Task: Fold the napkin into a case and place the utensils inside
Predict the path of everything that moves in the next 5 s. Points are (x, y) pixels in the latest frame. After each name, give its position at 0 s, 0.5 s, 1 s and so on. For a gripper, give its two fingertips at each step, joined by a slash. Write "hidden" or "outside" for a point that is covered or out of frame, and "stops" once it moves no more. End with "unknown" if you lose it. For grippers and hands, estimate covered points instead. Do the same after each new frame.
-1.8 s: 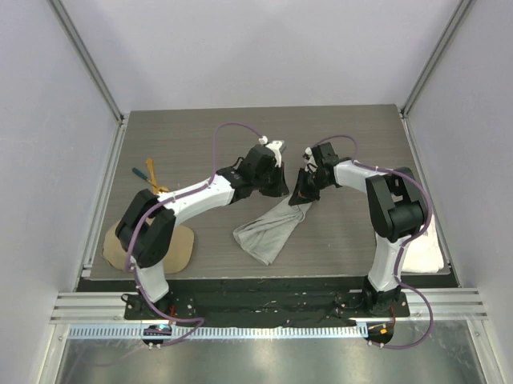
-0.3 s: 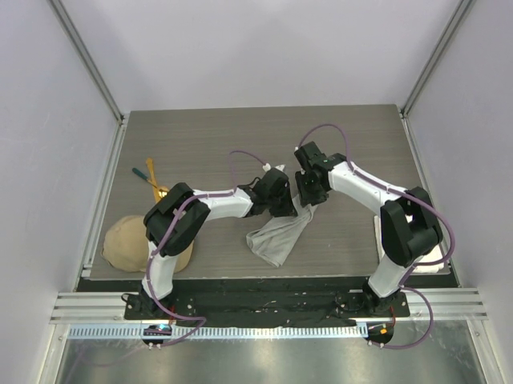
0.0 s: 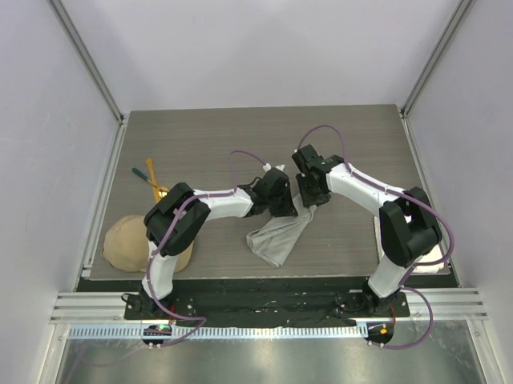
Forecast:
grey cloth napkin: (282, 231) (283, 232) (284, 232) (284, 232) (284, 232) (284, 232) (285, 233) (284, 233) (281, 230) (276, 223) (277, 222)
robot's left gripper: (297, 214)/(297, 214) (299, 213)/(299, 213) (299, 213)/(299, 213) (300, 214)/(300, 214) (301, 214)/(301, 214) (301, 214)/(301, 214) (302, 215)/(302, 215) (297, 212)/(303, 212) (267, 210)/(290, 220) (246, 220)/(269, 232) (254, 227)/(262, 231)
robot's right gripper: (309, 206)/(316, 205) (308, 210)/(315, 208) (314, 208)/(317, 207) (310, 209)/(310, 209) (307, 209)/(307, 209) (313, 210)/(313, 210) (310, 215)/(310, 215) (310, 215)/(310, 215) (306, 211)/(306, 211) (300, 205)/(300, 205) (298, 204)/(298, 204)

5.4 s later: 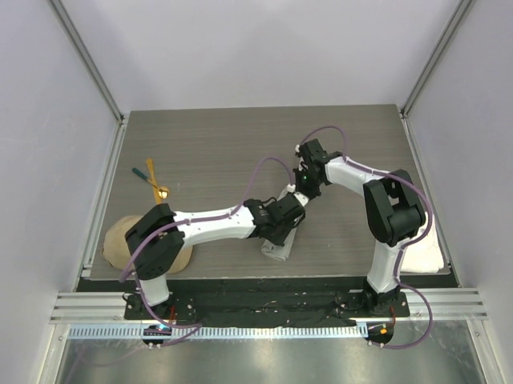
robot's left gripper: (278, 237)/(280, 238) (284, 243)/(284, 244) (284, 244)/(285, 244) (285, 244)/(286, 244) (287, 243)/(289, 245) (284, 243)/(301, 251) (288, 246)/(299, 252) (291, 251)/(301, 256) (291, 253)/(304, 259) (292, 254)/(297, 255) (299, 254)/(299, 254)
robot's right gripper: (296, 203)/(296, 203) (293, 202)/(300, 203) (303, 212)/(312, 214) (296, 241)/(296, 241) (290, 248)/(290, 248) (307, 227)/(307, 227) (297, 217)/(297, 217) (306, 240)/(306, 240) (301, 251)/(301, 251) stops

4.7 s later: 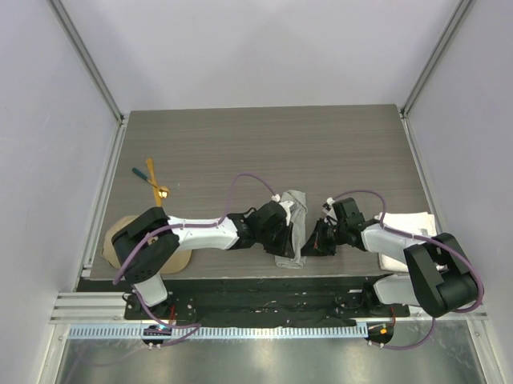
robot's left gripper: (293, 255)/(294, 256) (303, 256)/(303, 256) (301, 261)/(301, 261) (295, 261)/(295, 261) (293, 261)/(293, 261) (291, 261)/(291, 261) (293, 246)/(294, 246) (290, 251)/(290, 251) (289, 252)/(289, 252) (289, 253)/(289, 253) (294, 240)/(298, 241)
robot's right gripper: (301, 253)/(301, 253) (300, 254)/(300, 254) (304, 243)/(304, 243) (299, 231)/(299, 231) (286, 229)/(287, 229) (288, 243)/(289, 244) (293, 242)/(293, 243) (295, 237)/(296, 237) (297, 202)/(299, 203) (301, 219)/(301, 220) (306, 220)/(306, 221)

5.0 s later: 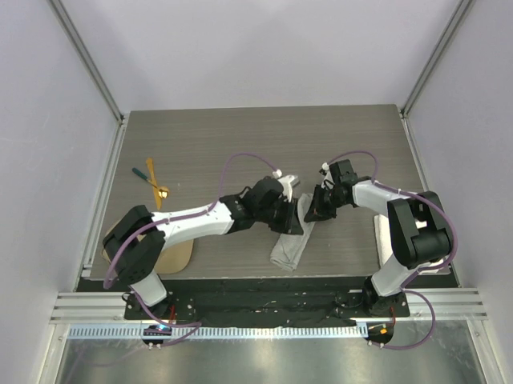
robot's left gripper: (299, 231)/(302, 231) (302, 223)/(302, 223) (306, 221)/(306, 221) (310, 207)/(310, 207) (314, 205)/(314, 205) (313, 210)/(313, 210) (313, 210)/(313, 210) (313, 210)/(313, 210) (311, 210)/(312, 210) (291, 230)/(291, 230) (292, 237)/(296, 238)
robot's right gripper: (306, 219)/(306, 220) (308, 202)/(310, 203) (321, 201)/(327, 202) (320, 204)/(326, 205) (320, 206)/(327, 206) (321, 207)/(322, 207) (317, 207)/(317, 207) (315, 210)/(315, 210) (315, 209)/(315, 209) (312, 207)/(316, 208) (315, 196)/(324, 199)

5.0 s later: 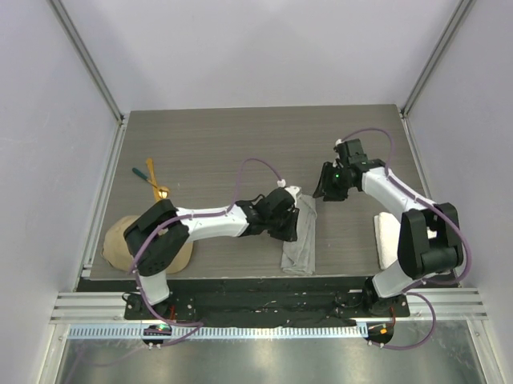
robot's left gripper: (292, 237)/(296, 238) (298, 216)/(320, 222) (295, 226)/(317, 233) (298, 230)/(315, 235) (299, 232)/(315, 236) (301, 235)/(317, 240) (305, 236)/(319, 242) (304, 238)/(315, 242) (305, 240)/(313, 243) (305, 240)/(305, 240) (311, 234)/(312, 234)
robot's right gripper: (315, 196)/(324, 199) (339, 207)/(354, 218) (348, 206)/(365, 220) (348, 211)/(364, 224) (347, 212)/(364, 225) (347, 212)/(363, 225) (347, 212)/(363, 225) (346, 212)/(363, 225) (347, 213)/(363, 226) (347, 214)/(363, 226) (338, 209)/(349, 217)

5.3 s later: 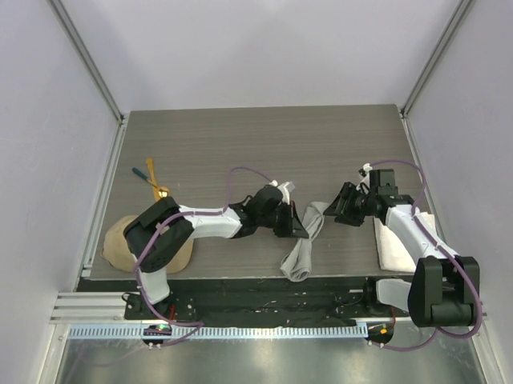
grey cloth napkin: (305, 242) (292, 238) (280, 231) (275, 229) (271, 228) (271, 227) (273, 226) (270, 223) (268, 221) (268, 213) (270, 197)
robot's left gripper: (307, 235)/(307, 235) (295, 227)/(295, 227) (281, 222)/(282, 222) (271, 226)/(273, 222) (249, 213)/(260, 206) (266, 240)/(266, 240) (265, 251)/(265, 251) (253, 236)/(260, 236) (228, 208)/(234, 207) (203, 204)/(211, 202) (202, 195)/(210, 193)
robot's right gripper: (325, 213)/(335, 219) (310, 213)/(320, 217) (297, 212)/(308, 216) (276, 205)/(286, 208) (260, 199)/(271, 202) (262, 199)/(269, 200) (269, 205)/(273, 206) (281, 213)/(291, 214) (280, 260)/(287, 259) (247, 247)/(254, 245) (230, 175)/(238, 174)

